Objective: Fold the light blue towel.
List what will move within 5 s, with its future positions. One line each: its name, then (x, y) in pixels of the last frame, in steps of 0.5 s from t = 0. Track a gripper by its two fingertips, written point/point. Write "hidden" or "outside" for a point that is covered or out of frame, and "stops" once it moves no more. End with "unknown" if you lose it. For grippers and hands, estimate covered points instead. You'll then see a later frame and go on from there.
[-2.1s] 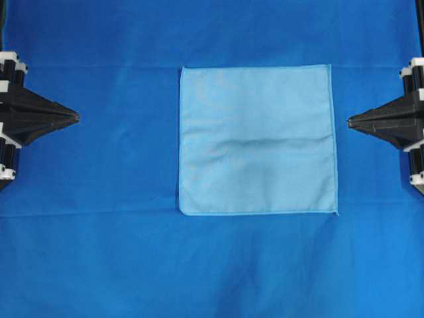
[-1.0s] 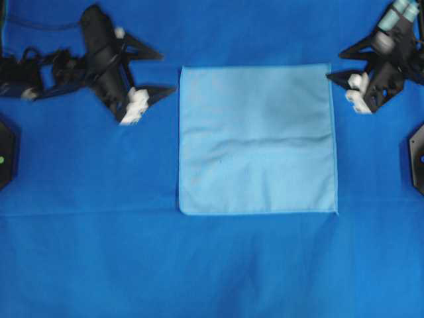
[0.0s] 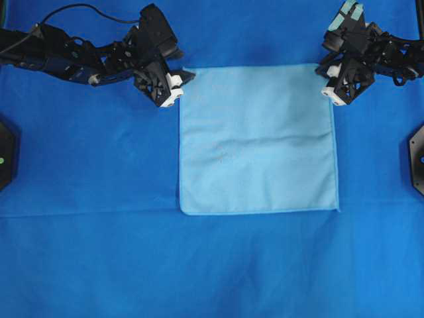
light blue towel: (258, 140) (259, 138) (260, 143) (262, 149) (264, 162) (264, 167) stops
robot's left gripper: (185, 54)/(198, 79) (191, 71)/(192, 76) (196, 55)/(198, 60) (189, 85)/(190, 91) (188, 166)/(188, 171) (195, 191)/(194, 196) (196, 187)/(193, 201) (196, 172)/(190, 210) (197, 124)/(197, 160) (200, 118)/(201, 153) (197, 122)/(198, 145)
robot's right gripper: (317, 75)/(328, 57) (322, 72)/(328, 62) (332, 57)/(340, 46) (332, 87)/(339, 77) (338, 156)/(342, 144) (337, 185)/(340, 173) (330, 189)/(333, 175) (325, 208)/(330, 172) (328, 148)/(342, 115) (322, 151)/(335, 120) (323, 146)/(334, 123)

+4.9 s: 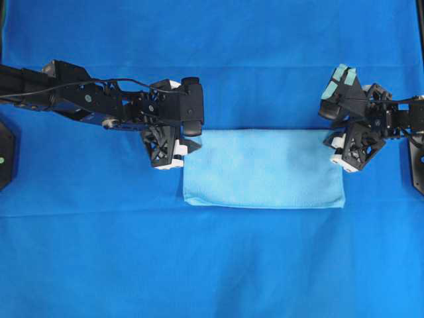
light blue towel: (264, 169) (263, 167) (257, 149) (263, 133) (273, 119) (272, 117) (292, 120) (312, 127) (288, 137) (255, 144) (253, 143)
robot's left gripper: (197, 117)/(199, 145) (193, 137)/(193, 143) (186, 125)/(186, 131) (189, 123)/(189, 130) (219, 168)/(218, 175) (279, 190)/(278, 198) (305, 195)/(303, 203) (346, 203)/(345, 211) (281, 196)/(281, 203) (239, 208)/(238, 215) (240, 200)/(234, 240)
robot's right gripper: (321, 149)/(335, 120) (327, 140)/(332, 129) (330, 125)/(335, 114) (341, 116)/(346, 104) (327, 61)/(335, 50) (269, 25)/(277, 14) (285, 31)/(293, 20) (318, 42)/(327, 31) (262, 57)/(268, 46) (230, 68)/(235, 57) (224, 76)/(238, 44)

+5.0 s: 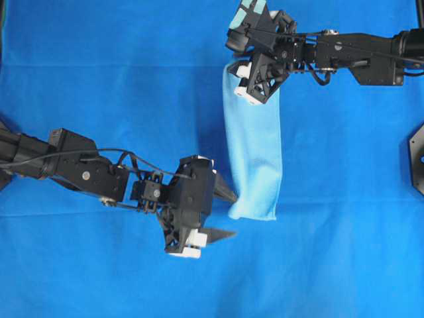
light blue towel: (253, 142) (243, 152) (243, 152) (243, 152) (243, 152) (243, 152) (243, 152) (243, 150) (243, 142) (240, 132) (240, 118)
robot's left gripper: (240, 201)/(234, 238) (220, 186)/(214, 226) (159, 161)/(150, 204) (128, 131)/(122, 172) (129, 124)/(123, 166) (173, 94)/(176, 131) (201, 77)/(210, 106) (207, 66)/(218, 92) (212, 77)/(213, 82) (217, 54)/(219, 59) (217, 45)/(219, 50)
robot's right gripper: (225, 75)/(238, 45) (231, 66)/(247, 29) (292, 92)/(307, 53) (323, 130)/(329, 89) (322, 130)/(328, 89) (297, 109)/(310, 73) (271, 90)/(287, 60) (261, 88)/(277, 61) (268, 81)/(275, 71) (276, 65)/(283, 55) (280, 49)/(288, 38)

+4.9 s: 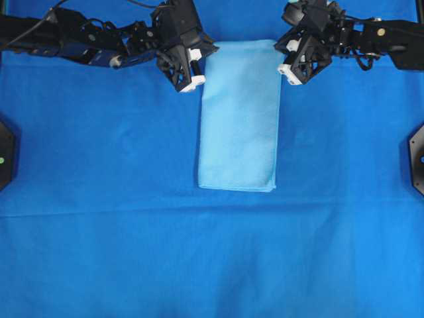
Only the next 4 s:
light blue towel: (240, 116) (238, 127) (238, 142) (238, 151) stops
robot's left gripper: (217, 43)/(219, 49) (213, 65)/(214, 71) (206, 132)/(206, 139) (204, 163)/(204, 169) (207, 159)/(205, 175) (197, 144)/(193, 178) (150, 130)/(145, 168) (87, 116)/(83, 155) (65, 111)/(62, 149)
robot's right gripper: (279, 52)/(286, 41) (278, 71)/(285, 58) (279, 131)/(285, 118) (277, 165)/(283, 153) (270, 173)/(282, 146) (270, 178)/(282, 144) (324, 148)/(335, 111) (360, 143)/(366, 105) (361, 148)/(365, 111)

